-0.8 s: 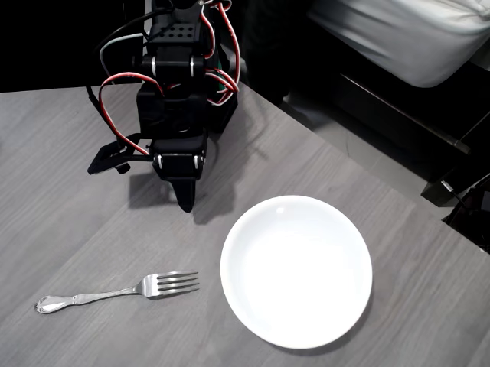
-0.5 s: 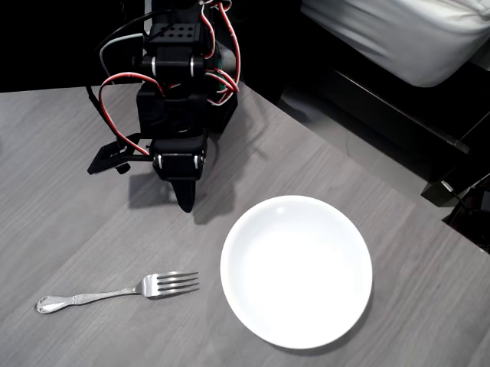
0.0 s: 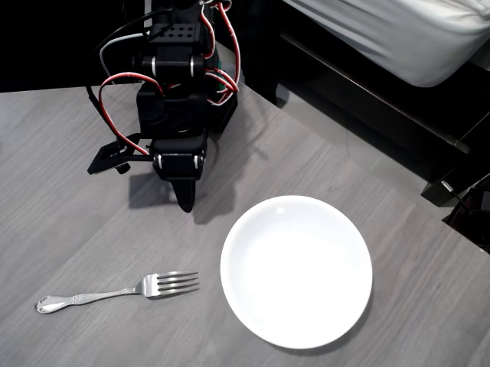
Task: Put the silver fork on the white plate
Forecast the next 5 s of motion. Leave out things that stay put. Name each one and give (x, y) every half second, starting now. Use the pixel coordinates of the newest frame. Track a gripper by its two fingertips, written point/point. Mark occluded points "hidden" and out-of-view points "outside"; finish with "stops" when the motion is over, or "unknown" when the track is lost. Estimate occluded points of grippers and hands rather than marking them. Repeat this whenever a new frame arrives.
gripper: (188, 209)/(188, 209) (188, 209)/(188, 209) (188, 209)/(188, 209) (188, 209)/(188, 209) (191, 209)/(191, 209) (152, 220)/(152, 220) (136, 241)/(132, 250) (147, 261)/(144, 293) (145, 277)/(144, 310) (150, 277)/(150, 299) (153, 282)/(153, 294)

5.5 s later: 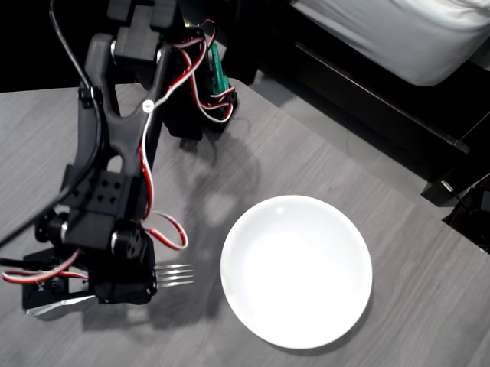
silver fork: (109, 290) (136, 285) (216, 275) (239, 278) (252, 285) (260, 289) stops
gripper: (146, 277)/(146, 289) (158, 267)/(159, 279) (258, 247)/(263, 258) (278, 253)/(283, 264) (292, 265)/(298, 276) (276, 254)/(291, 287) (183, 241)/(182, 247) (197, 214)/(197, 214) (192, 209)/(192, 209) stops

